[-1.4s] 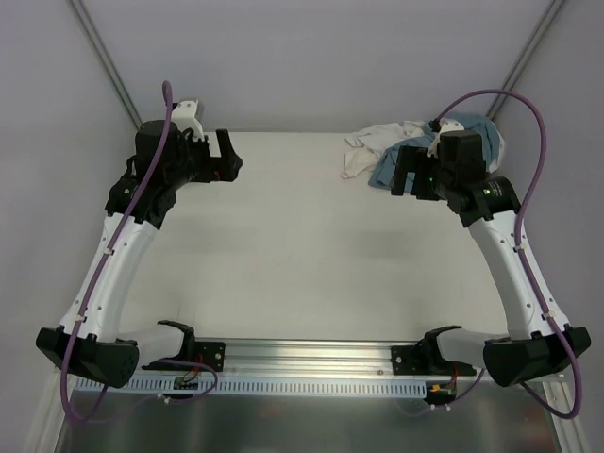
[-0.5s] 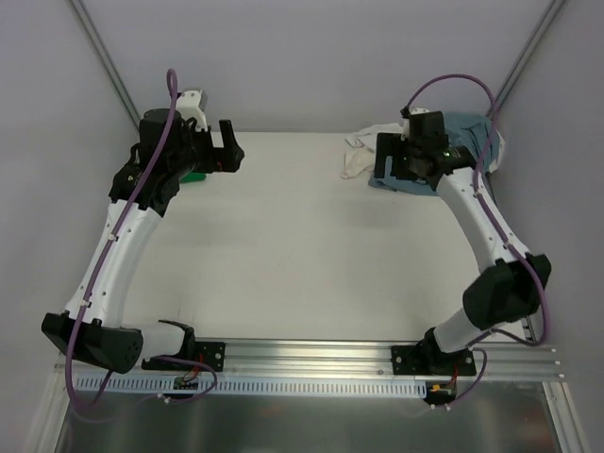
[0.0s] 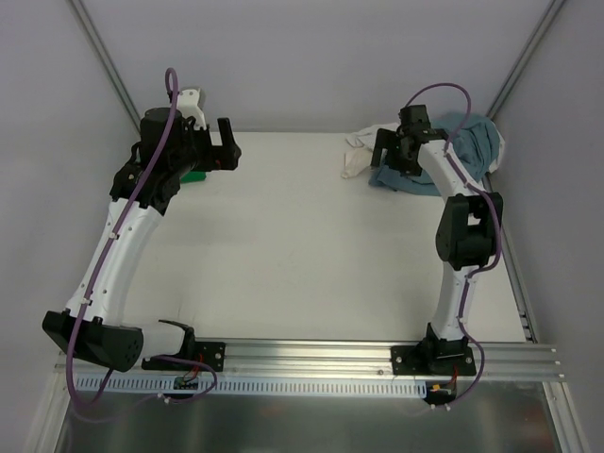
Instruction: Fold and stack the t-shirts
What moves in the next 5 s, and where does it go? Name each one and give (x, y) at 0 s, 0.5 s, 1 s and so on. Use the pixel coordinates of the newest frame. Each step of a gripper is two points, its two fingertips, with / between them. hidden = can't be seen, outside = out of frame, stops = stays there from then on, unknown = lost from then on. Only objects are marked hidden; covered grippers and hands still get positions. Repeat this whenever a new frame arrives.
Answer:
blue t-shirt: (444, 158) (444, 158) (444, 158) (444, 158) (442, 156) (410, 165) (370, 183) (351, 204) (342, 215) stops
robot's left gripper: (203, 149)/(240, 150) (200, 136)/(238, 138) (202, 137)/(239, 139) (201, 137)/(238, 140) (199, 138)/(237, 141) (204, 157)/(240, 159) (209, 168)/(244, 168) (204, 170)/(239, 171) (216, 181)/(249, 180) (226, 180)/(257, 178) (228, 177)/(259, 175)
robot's right gripper: (372, 168)/(400, 174) (371, 173)/(395, 182) (369, 170)/(391, 178) (372, 175)/(387, 180) (379, 178)/(379, 178) (346, 150)/(346, 150) (287, 172)/(287, 172) (236, 205)/(258, 206) (380, 134)/(409, 143) (362, 172)/(386, 183) (365, 162)/(388, 173)

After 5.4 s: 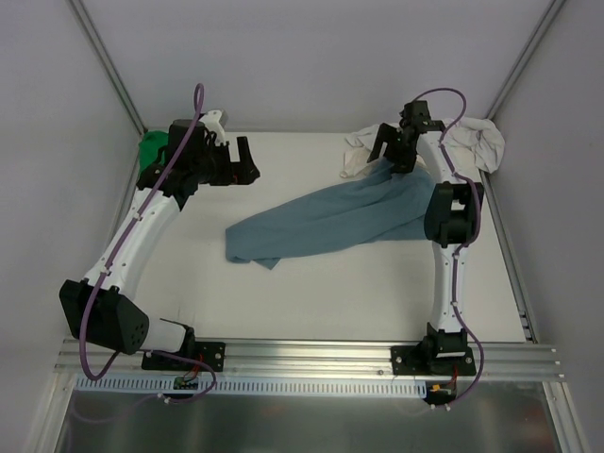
blue t-shirt: (342, 215) (354, 223) (365, 231) (360, 247) (359, 254) (361, 254) (361, 254) (365, 254) (388, 237) (409, 213) (402, 212)
robot's left gripper: (227, 173)/(259, 173) (224, 175)/(256, 176) (227, 179)/(258, 179) (229, 180)/(260, 179) (231, 180)/(262, 179) (232, 180)/(262, 179) (231, 180)/(262, 179) (231, 180)/(262, 178) (233, 185)/(263, 183) (241, 181)/(269, 180) (290, 157)/(306, 148)
robot's right gripper: (370, 162)/(392, 171) (386, 175)/(386, 175) (421, 186)/(421, 186) (409, 276)/(427, 285) (407, 266)/(440, 280) (397, 250)/(426, 262) (411, 255)/(412, 255) (416, 241)/(416, 241) (441, 184)/(441, 184) (458, 113)/(458, 113) (451, 122)/(451, 122)

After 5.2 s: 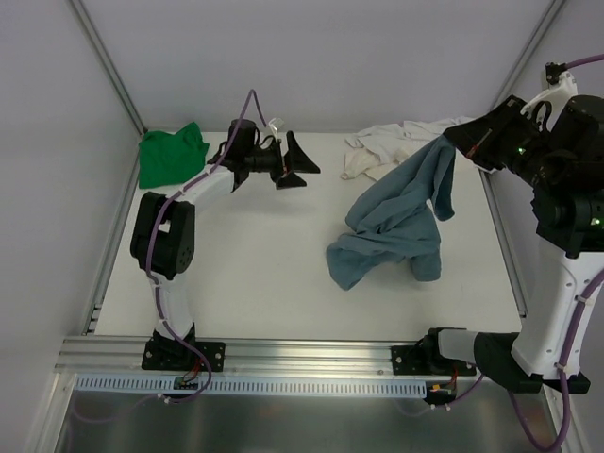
blue t-shirt: (396, 220) (388, 184) (404, 152) (414, 242) (429, 250) (425, 252) (423, 252) (423, 252) (416, 247) (389, 227) (362, 207)
robot's left gripper: (306, 181)/(318, 167) (310, 182)/(319, 168) (313, 188)/(322, 173) (320, 184)/(328, 166) (320, 186)/(330, 168) (321, 216)/(337, 206) (329, 247)/(345, 245) (352, 219)/(366, 220) (373, 230)/(377, 231) (366, 231)/(366, 231) (234, 101)/(235, 102)
robot's right gripper: (449, 130)/(449, 130) (426, 68)/(426, 68) (471, 92)/(471, 92) (456, 183)/(456, 183) (532, 204)/(532, 204) (503, 221)/(503, 221) (478, 221)/(478, 221) (472, 223)/(472, 223) (470, 227)/(470, 227) (470, 226)/(470, 226) (491, 173)/(491, 173)

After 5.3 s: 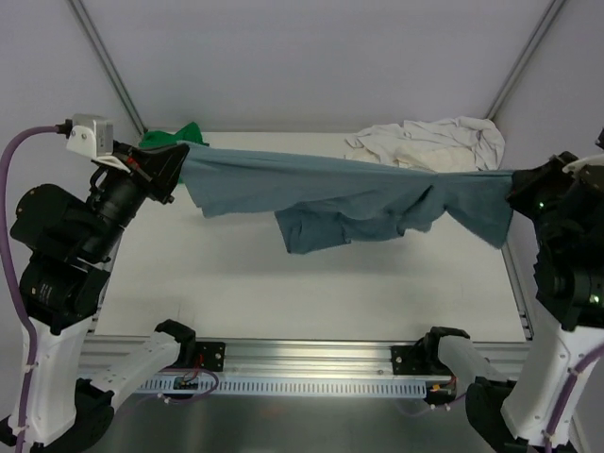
blue t-shirt: (345, 195) (337, 221) (326, 244) (329, 224) (339, 185) (326, 222) (317, 245) (331, 202) (340, 169) (320, 220) (317, 236)
robot's left gripper: (184, 142)/(185, 142) (143, 184)/(145, 184) (155, 183)/(156, 183) (196, 120)/(198, 120) (150, 107)/(152, 107) (113, 127)/(114, 127) (168, 123)/(169, 123) (214, 90)/(216, 90) (153, 84)/(155, 85) (103, 106)/(104, 106) (182, 111)/(183, 112)
robot's right gripper: (523, 172)/(523, 172) (570, 219)/(570, 219) (497, 200)/(497, 200) (489, 135)/(489, 135) (541, 145)/(541, 145) (575, 179)/(575, 179) (502, 148)/(502, 148) (500, 111)/(500, 111) (542, 128)/(542, 128) (597, 156)/(597, 156) (503, 122)/(503, 122)

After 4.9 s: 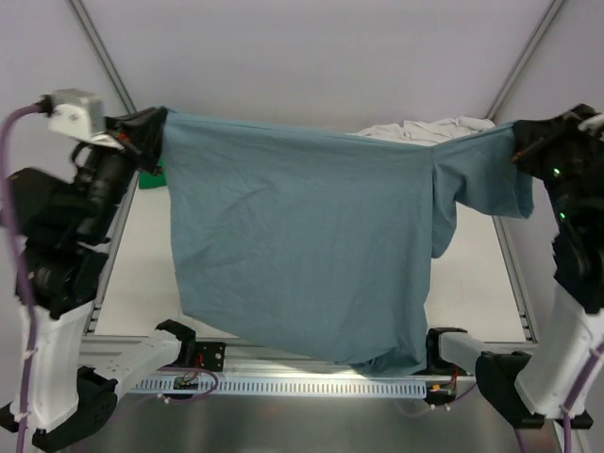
blue t-shirt: (318, 237) (313, 229) (307, 220) (304, 216) (304, 216) (304, 216) (305, 216) (307, 218) (321, 226) stops
robot's left gripper: (163, 105)/(164, 106) (232, 143)/(233, 144) (218, 100)/(219, 100) (208, 116)/(241, 116) (209, 179)/(241, 173) (220, 228)/(249, 219) (221, 206)/(250, 197) (223, 199)/(252, 190) (225, 202)/(254, 194) (245, 228)/(271, 217) (255, 222)/(281, 211)
robot's right gripper: (522, 120)/(522, 120) (431, 138)/(431, 138) (399, 115)/(399, 115) (393, 113)/(412, 130) (397, 184)/(421, 201) (387, 261)/(413, 275) (387, 273)/(394, 277) (406, 269)/(406, 269) (414, 254)/(447, 266) (380, 218)/(409, 228) (364, 221)/(390, 232)

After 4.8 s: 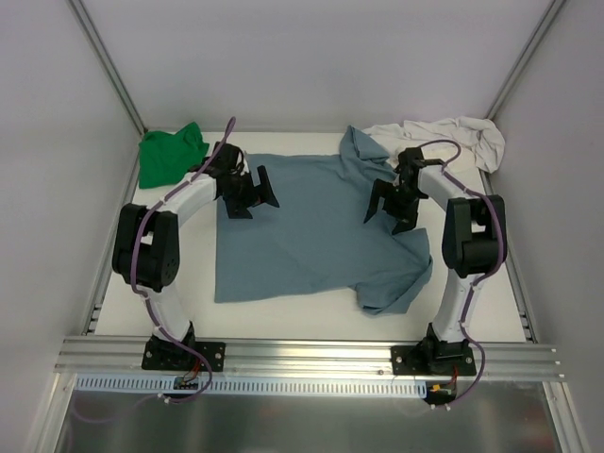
blue t-shirt: (321, 226) (320, 228) (318, 235) (313, 247) (310, 250) stops
robot's left gripper: (252, 216)/(278, 205) (253, 234)/(280, 224) (241, 249)/(270, 241) (231, 263)/(262, 256) (229, 214)/(261, 206) (235, 178)/(266, 170) (237, 180)/(268, 173) (238, 177)/(269, 172) stops
robot's right gripper: (366, 221)/(392, 232) (363, 227)/(389, 238) (363, 238)/(389, 251) (366, 259)/(392, 272) (372, 185)/(399, 197) (355, 171)/(377, 184) (351, 167)/(371, 181) (352, 163)/(371, 176) (355, 152)/(371, 161) (356, 167)/(376, 177) (359, 163)/(374, 172)

